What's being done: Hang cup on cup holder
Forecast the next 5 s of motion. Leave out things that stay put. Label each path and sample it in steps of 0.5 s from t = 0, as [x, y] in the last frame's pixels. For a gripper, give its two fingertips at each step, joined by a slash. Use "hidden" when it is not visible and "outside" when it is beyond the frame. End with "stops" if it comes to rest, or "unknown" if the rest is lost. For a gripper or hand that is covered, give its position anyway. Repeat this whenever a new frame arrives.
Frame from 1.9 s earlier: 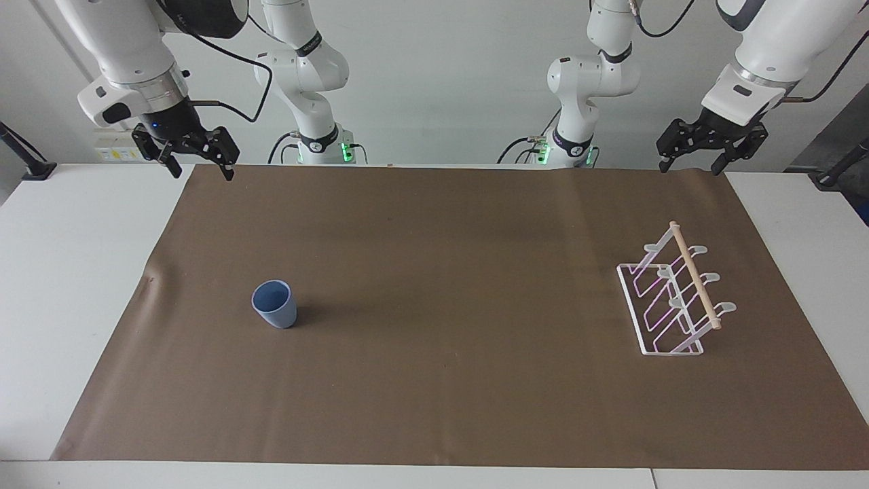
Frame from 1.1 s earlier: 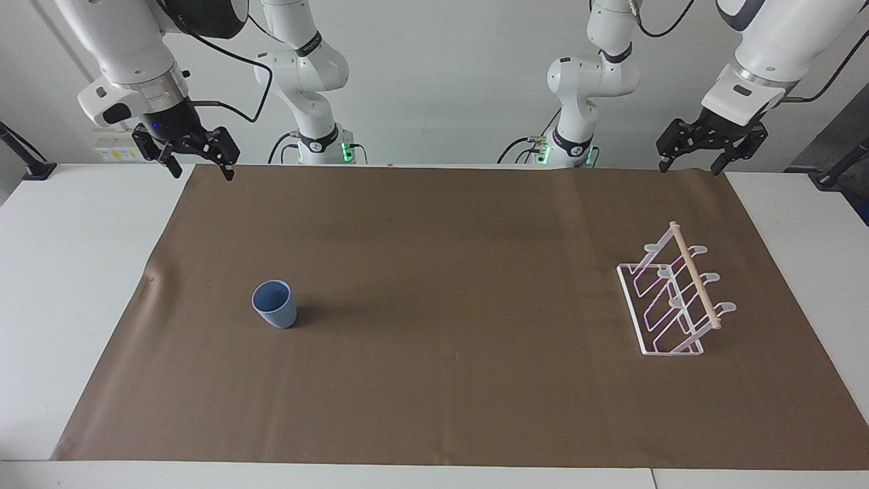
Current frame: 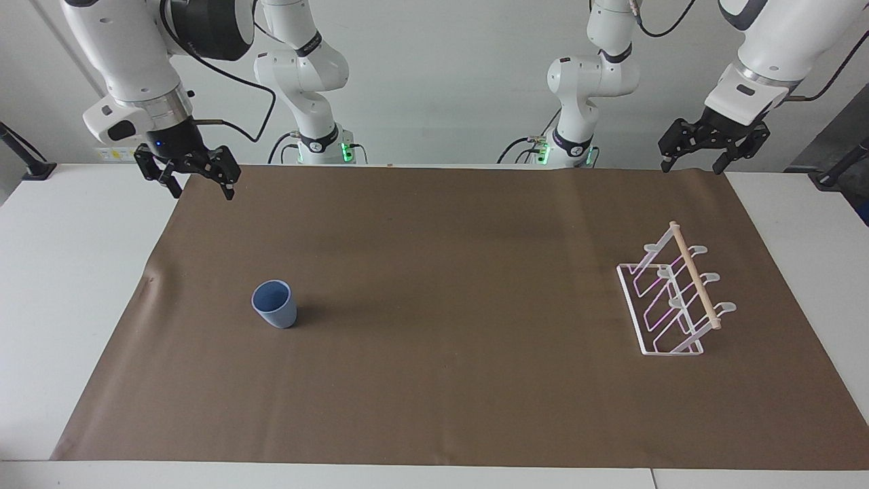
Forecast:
blue cup: [274, 304] [274, 304] [274, 304] [274, 304] [274, 304] [274, 304] [271, 304] [272, 295] [296, 281] [334, 267] [365, 251]
robot's right gripper: [181, 196]/[229, 198] [193, 242]/[240, 242] [212, 288]/[256, 288] [224, 296]/[266, 293] [233, 303]/[273, 301] [247, 306]/[264, 305] [254, 307]/[256, 307] [249, 297]/[251, 297] [273, 283]/[275, 282] [317, 270]/[319, 270] [344, 259]/[345, 258]

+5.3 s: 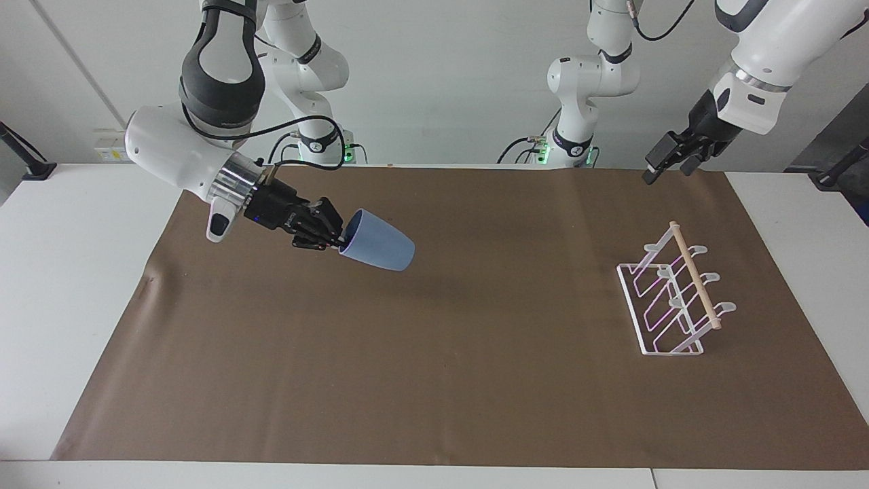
blue cup: [377, 240] [397, 220] [413, 218] [435, 213] [443, 211] stops
robot's left gripper: [646, 181]/[680, 172] [590, 211]/[601, 190] [545, 214]/[541, 185] [511, 240]/[500, 200] [484, 235]/[474, 194] [483, 237]/[470, 197] [465, 231]/[454, 192] [453, 231]/[442, 193] [454, 237]/[443, 199] [455, 238]/[446, 206] [457, 238]/[448, 208]
robot's right gripper: [358, 248]/[359, 247] [382, 228]/[382, 227] [400, 227]/[400, 226] [422, 221]/[422, 220] stops

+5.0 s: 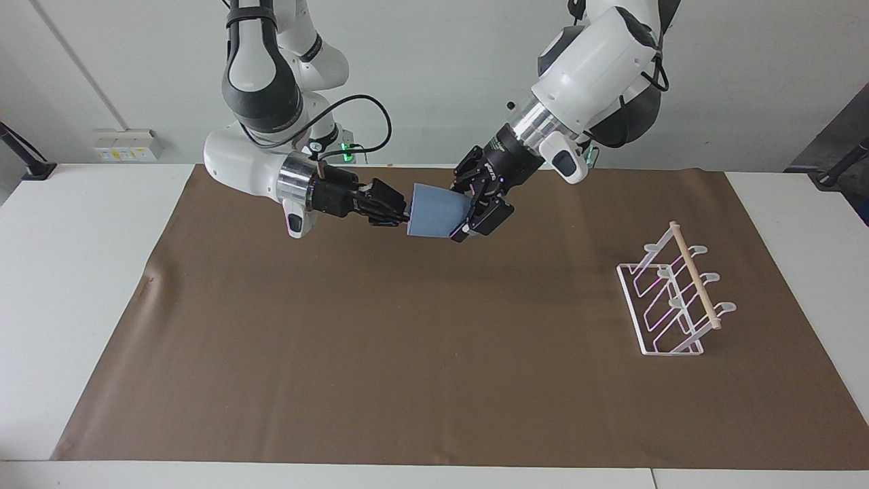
blue cup: [445, 213] [450, 219] [473, 241] [530, 256] [600, 271] [656, 282] [688, 289] [701, 298] [689, 303] [677, 297] [673, 297]
robot's left gripper: [457, 238]/[447, 207] [464, 242]/[453, 213] [491, 260]/[482, 234] [532, 271]/[533, 248] [611, 292]/[619, 271] [662, 299]/[676, 279] [706, 306]/[720, 285] [711, 314]/[727, 293] [696, 318]/[712, 296] [684, 312]/[700, 291] [680, 310]/[696, 290]
robot's right gripper: [427, 220]/[427, 218] [426, 222]/[427, 215] [396, 238]/[408, 219] [343, 257]/[367, 240] [292, 269]/[329, 258] [252, 257]/[298, 248] [213, 217]/[263, 210] [193, 187]/[241, 186] [187, 182]/[235, 182] [181, 168]/[230, 169] [186, 178]/[234, 180]

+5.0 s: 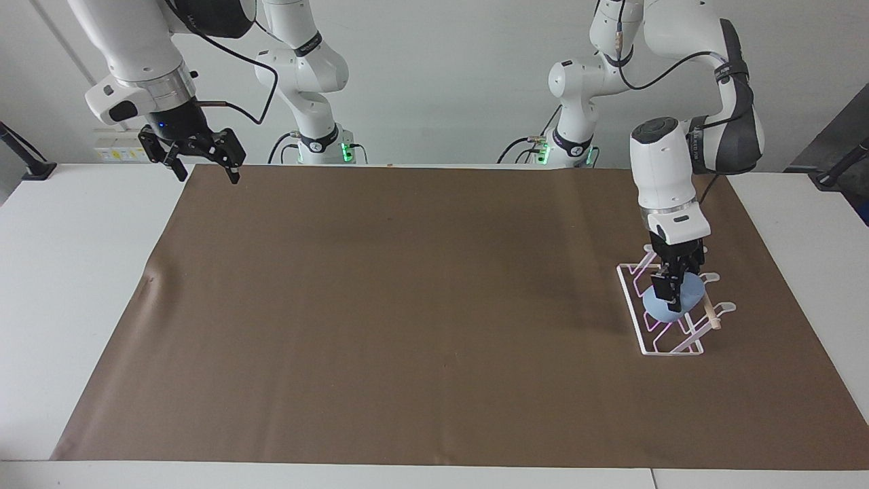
blue cup: [673, 297] [673, 297] [669, 304] [662, 315] stops
robot's left gripper: [680, 310]/[696, 290] [680, 310]/[697, 290] [680, 310]/[697, 290] [679, 310]/[698, 287] [683, 310]/[703, 287] [672, 302]/[692, 276] [667, 296]/[689, 270] [665, 287]/[694, 265] [676, 261]/[718, 249] [680, 219]/[729, 216] [670, 190]/[717, 189]

